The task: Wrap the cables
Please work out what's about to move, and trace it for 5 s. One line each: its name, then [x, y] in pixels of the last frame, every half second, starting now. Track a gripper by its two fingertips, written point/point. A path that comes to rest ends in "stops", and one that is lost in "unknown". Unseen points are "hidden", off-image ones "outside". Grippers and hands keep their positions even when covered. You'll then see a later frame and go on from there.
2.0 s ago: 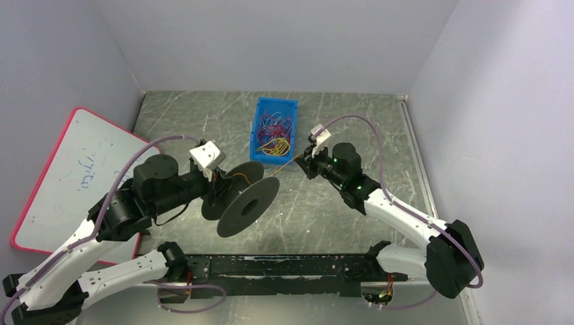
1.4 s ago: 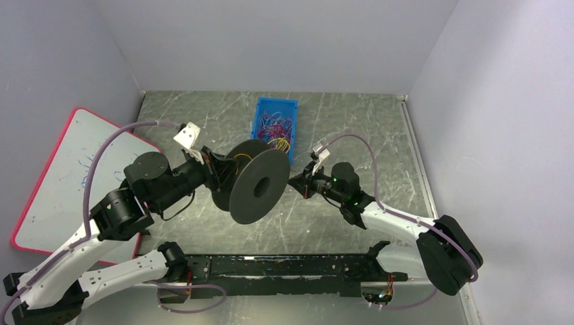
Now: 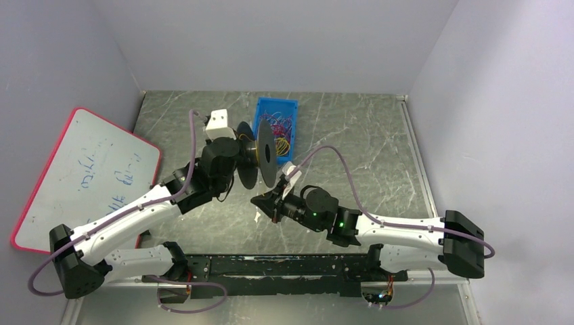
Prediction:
black spool: [257, 154] [253, 172] [254, 184] [256, 191] [252, 199] [254, 206] [252, 209] [253, 197] [253, 177] [246, 145] [243, 135]
yellow cable: [255, 156] [255, 171] [257, 181] [258, 190] [257, 199] [256, 205] [253, 210] [254, 198] [255, 179] [254, 149] [255, 142]
robot's left gripper: [241, 141]/[241, 141] [240, 157]/[240, 157] [245, 165]/[246, 165] [251, 171]/[252, 172] [254, 180]/[255, 180] [257, 187]/[257, 188] [257, 192]/[257, 192] [257, 181]/[257, 182] [248, 163]/[248, 163] [242, 138]/[243, 139] [245, 130]/[245, 131]
robot's right gripper: [251, 199]/[251, 199] [249, 186]/[249, 186] [254, 181]/[254, 181] [266, 181]/[266, 181] [270, 182]/[270, 182] [280, 184]/[280, 184] [286, 198]/[286, 198] [291, 201]/[291, 201] [294, 196]/[299, 193] [287, 191]/[298, 181] [286, 186]/[297, 173]

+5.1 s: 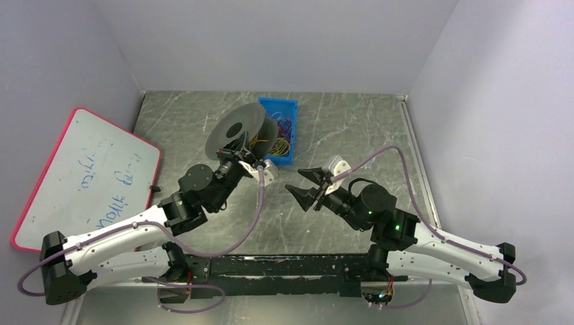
black spool: [243, 135] [247, 152] [252, 169] [253, 172] [253, 172] [253, 173] [255, 175] [257, 181] [258, 188] [262, 191] [264, 191]
yellow cable: [255, 142] [258, 158] [260, 175] [260, 179] [259, 179] [259, 179] [261, 181] [261, 186] [261, 192] [264, 195] [267, 193]
robot's left gripper: [247, 132]/[247, 133] [251, 154]/[251, 155] [257, 167]/[258, 167] [258, 168]/[258, 168] [258, 168]/[259, 168] [258, 167]/[258, 168] [257, 170]/[257, 170] [258, 176]/[258, 177] [259, 183]/[259, 184] [265, 186]/[265, 187] [269, 184]/[269, 185]
robot's right gripper: [286, 184]/[297, 170] [281, 177]/[293, 159] [271, 179]/[282, 166] [267, 181]/[276, 172] [263, 185]/[270, 178] [267, 181]/[267, 181] [280, 174]/[280, 174] [282, 175]/[282, 175] [279, 182]/[279, 182] [281, 186]/[281, 186] [288, 185]/[289, 183]

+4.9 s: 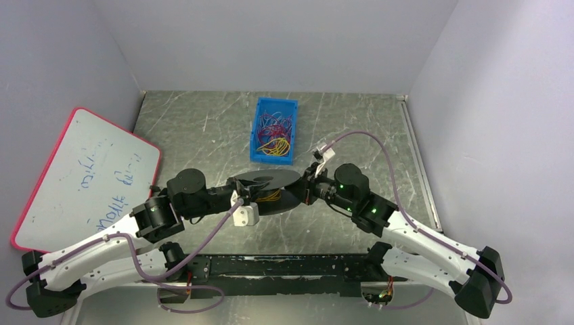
black spool: [265, 192] [257, 181] [248, 169] [233, 172] [230, 176] [239, 179] [246, 186] stops
yellow cable: [268, 195] [262, 183] [255, 172] hidden hidden hidden hidden hidden hidden hidden hidden
robot's left gripper: [269, 184]/[269, 185] [270, 181]/[270, 181] [257, 164]/[257, 165] [242, 163]/[242, 164] [243, 166]/[243, 167] [257, 169]/[258, 169] [267, 178]/[268, 184] [270, 177]/[276, 199] [276, 179]/[284, 200] [295, 170]/[306, 194] [278, 136]/[298, 154]
robot's right gripper: [286, 185]/[287, 184] [295, 184]/[301, 181] [305, 176]/[315, 171] [310, 172]/[322, 168] [320, 168]/[334, 165] [329, 168]/[345, 166] [332, 170]/[348, 169] [333, 171]/[349, 170] [335, 170]/[352, 170] [350, 160]/[368, 162] [360, 161]/[379, 164]

